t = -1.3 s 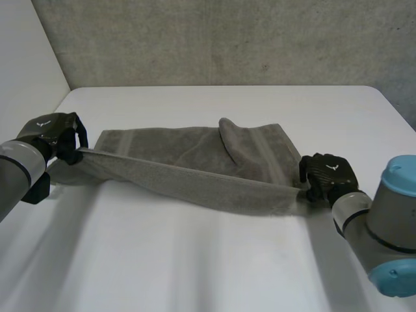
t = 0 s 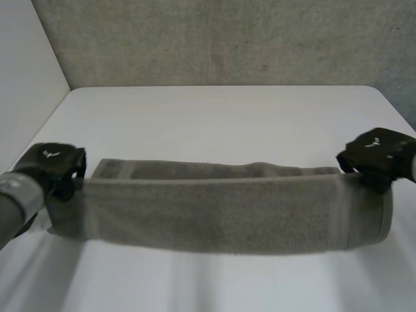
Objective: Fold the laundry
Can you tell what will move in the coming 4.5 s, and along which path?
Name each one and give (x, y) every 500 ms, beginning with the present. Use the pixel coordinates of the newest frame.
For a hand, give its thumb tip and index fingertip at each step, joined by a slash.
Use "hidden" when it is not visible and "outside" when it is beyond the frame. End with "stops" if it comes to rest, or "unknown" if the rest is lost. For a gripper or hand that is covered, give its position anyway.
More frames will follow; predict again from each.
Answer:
gray towel: (221, 207) (222, 201) (222, 201) (240, 199) (237, 192) (222, 206) (221, 209) (221, 209) (218, 213) (199, 217)
left black robot hand: (69, 194)/(80, 182) (115, 178)/(130, 136) (107, 185)/(120, 125) (110, 179)/(116, 116) (109, 177)/(114, 113) (112, 181)/(117, 117) (115, 184)/(120, 119) (116, 186)/(122, 122) (117, 187)/(123, 122) (121, 187)/(128, 122)
right black robot hand: (365, 183)/(346, 170) (346, 181)/(321, 142) (351, 230)/(318, 179) (399, 201)/(385, 174) (246, 201)/(222, 167) (267, 217)/(236, 171) (261, 198)/(232, 156) (292, 237)/(265, 194) (271, 219)/(252, 181) (184, 247)/(153, 207)

